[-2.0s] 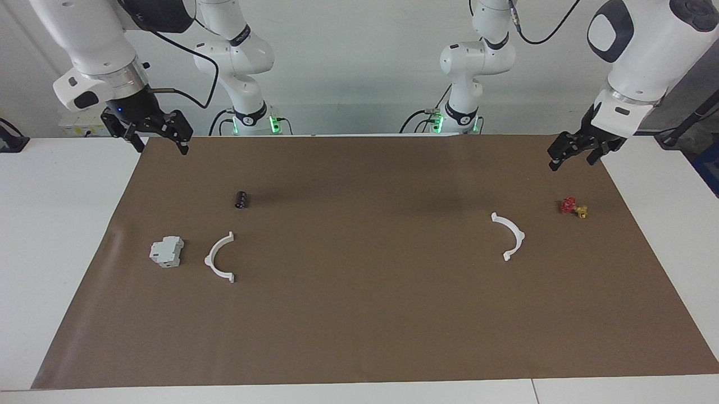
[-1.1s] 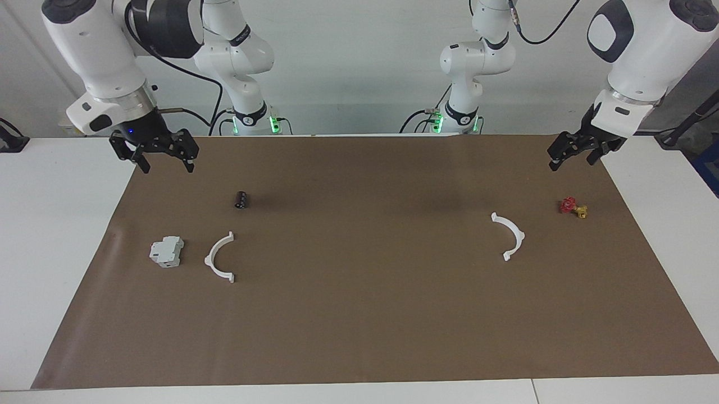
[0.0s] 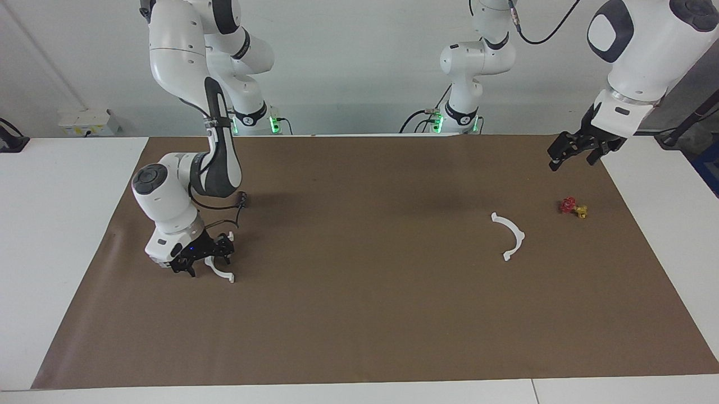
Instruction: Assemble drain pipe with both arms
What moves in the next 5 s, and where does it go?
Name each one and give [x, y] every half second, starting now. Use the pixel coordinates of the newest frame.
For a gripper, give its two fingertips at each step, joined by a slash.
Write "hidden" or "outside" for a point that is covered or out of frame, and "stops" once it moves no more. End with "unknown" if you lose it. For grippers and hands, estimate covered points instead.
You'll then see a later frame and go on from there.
white half-ring pipe clamp: [219, 257] [219, 257] [223, 256] [251, 250] [313, 238] [348, 233] [353, 233] stops
robot's left gripper: [557, 166]/[593, 160] [557, 166]/[593, 160] [557, 166]/[593, 160] [557, 166]/[593, 160] [557, 166]/[593, 160] [557, 166]/[593, 160] [557, 166]/[593, 160] [557, 166]/[593, 160] [557, 166]/[593, 160] [555, 166]/[590, 160] [538, 182]/[570, 177]
robot's right gripper: [193, 274]/[226, 262] [194, 269]/[222, 258] [205, 266]/[213, 262] [233, 258]/[240, 256] [305, 242]/[312, 241] [334, 240]/[340, 239] [339, 240]/[345, 238] [339, 241]/[350, 239] [302, 228]/[336, 226] [217, 208]/[252, 214] [179, 186]/[214, 191]

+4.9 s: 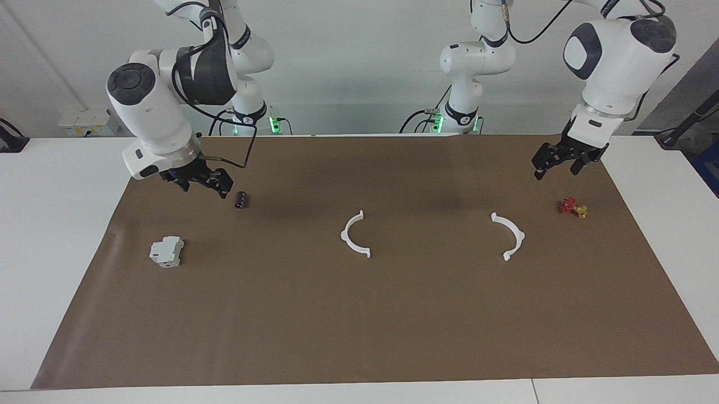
white half-ring pipe clamp: [509, 236] [509, 236] [509, 236] [509, 236] [509, 236] [509, 236] [509, 236] [506, 237] [490, 237] [449, 232] [383, 224]
robot's left gripper: [542, 176]/[576, 170] [530, 202]/[560, 196] [513, 219]/[541, 214] [510, 236]/[533, 225] [509, 238]/[530, 228] [507, 237]/[531, 229] [507, 236]/[533, 230] [512, 236]/[524, 234] [514, 236]/[520, 235] [454, 229]/[460, 227] [391, 218]/[397, 216]
robot's right gripper: [187, 189]/[222, 195] [158, 179]/[194, 183] [141, 148]/[181, 150] [142, 140]/[184, 141] [143, 146]/[184, 147] stops

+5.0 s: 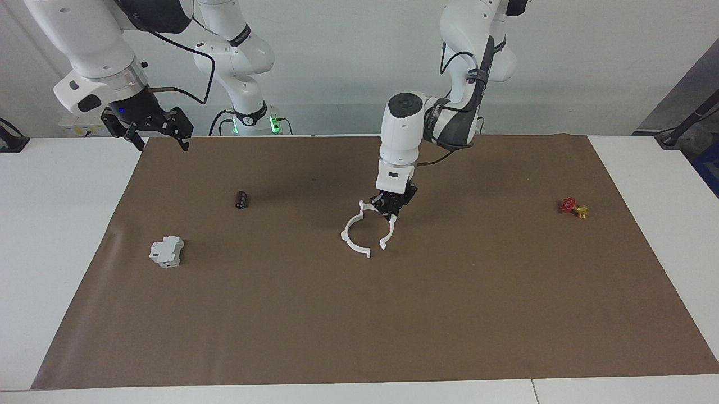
white half-ring pipe clamp: [380, 223] [388, 242] [385, 237] [379, 233] stops
robot's left gripper: [389, 219]/[395, 216] [398, 237]/[404, 234] [396, 236]/[402, 234] [382, 227]/[388, 226] stops

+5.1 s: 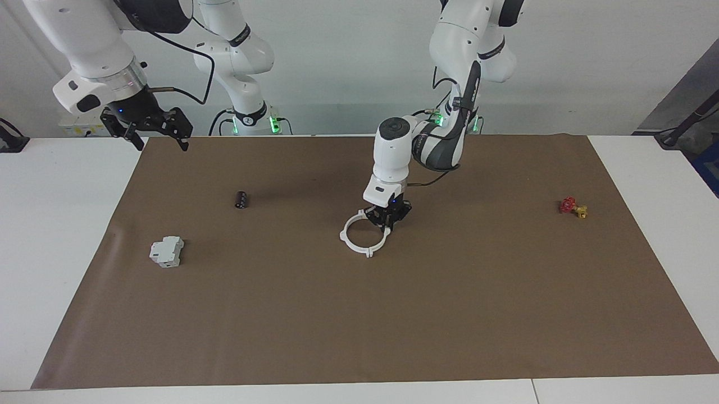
robot's left gripper: [383, 231]/[389, 230] [382, 231]/[388, 229] [381, 231]/[389, 229] [374, 230]/[398, 225] [403, 229]/[431, 219] [467, 215]/[499, 207] [516, 211]/[549, 206] [538, 199]/[572, 198] [539, 189]/[574, 189] [530, 167]/[567, 168] [526, 154]/[562, 155]

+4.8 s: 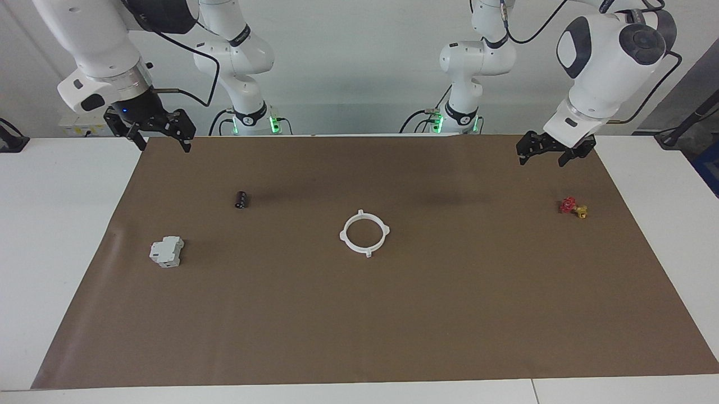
robot's left gripper: [526, 161]/[562, 162] [521, 148]/[558, 148] [519, 148]/[555, 146] [525, 141]/[563, 139] [525, 142]/[563, 140] [526, 158]/[564, 156] [531, 160]/[569, 158] [535, 165]/[574, 163] stops

